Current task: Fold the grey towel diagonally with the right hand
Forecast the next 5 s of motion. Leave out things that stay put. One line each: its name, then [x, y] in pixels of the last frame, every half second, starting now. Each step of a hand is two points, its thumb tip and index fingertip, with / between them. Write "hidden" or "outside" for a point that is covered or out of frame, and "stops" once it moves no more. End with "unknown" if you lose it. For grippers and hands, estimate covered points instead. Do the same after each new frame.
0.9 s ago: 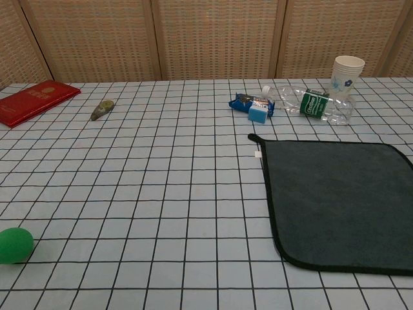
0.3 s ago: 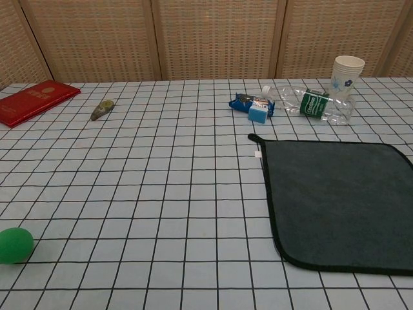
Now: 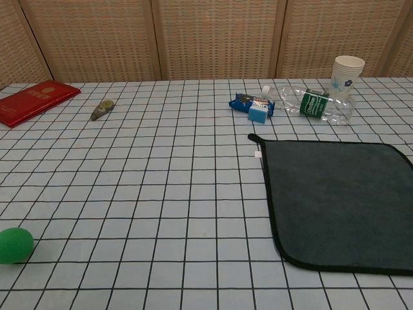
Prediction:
grey towel with yellow underside: [354, 204] [354, 204] [354, 204] [353, 204] [352, 203] [351, 203] [343, 201] [332, 196] [320, 186] [314, 178] [312, 175]
right robot hand: outside [412, 236]/[406, 225] [412, 236]/[407, 224] [412, 232]/[409, 221] [412, 228]/[412, 218] [412, 220]/[412, 213] [406, 205]/[400, 202] [365, 171]/[358, 172] [316, 147]/[310, 146] [295, 139]/[289, 138] [289, 138]/[283, 136]

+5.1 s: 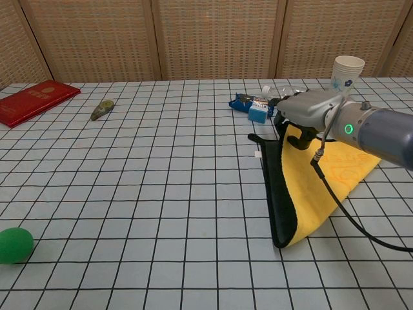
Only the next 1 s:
right robot hand: [288, 138]/[282, 136] [294, 150]/[262, 97] [353, 124]/[316, 57]

